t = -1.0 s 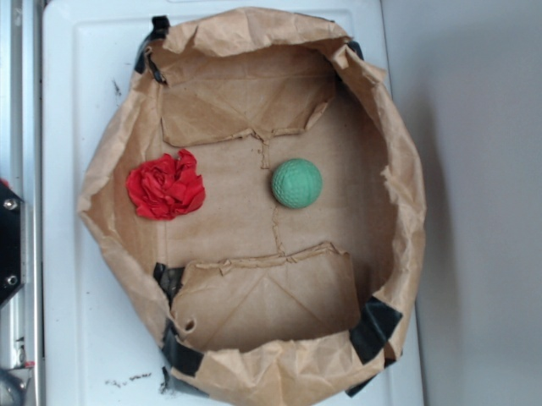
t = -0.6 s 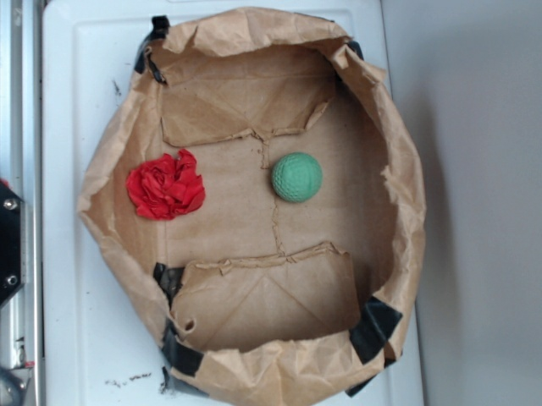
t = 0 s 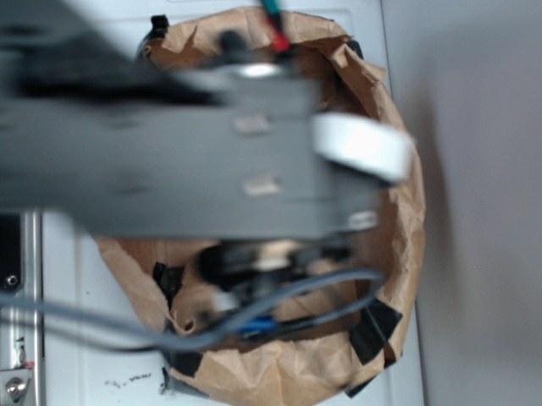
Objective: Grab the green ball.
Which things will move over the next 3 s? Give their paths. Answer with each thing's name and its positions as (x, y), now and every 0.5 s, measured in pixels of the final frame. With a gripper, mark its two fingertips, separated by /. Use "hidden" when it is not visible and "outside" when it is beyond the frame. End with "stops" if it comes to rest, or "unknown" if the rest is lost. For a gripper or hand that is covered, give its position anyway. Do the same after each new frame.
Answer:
green dimpled ball: hidden hidden hidden (296, 177) (299, 176) (292, 179) (255, 142)
robot's right gripper: (196, 153)/(216, 253) (237, 142)/(257, 238) (278, 139)/(295, 221) (277, 118)/(292, 192) (291, 130)/(308, 189) (283, 152)/(294, 189) (257, 129)/(267, 165)

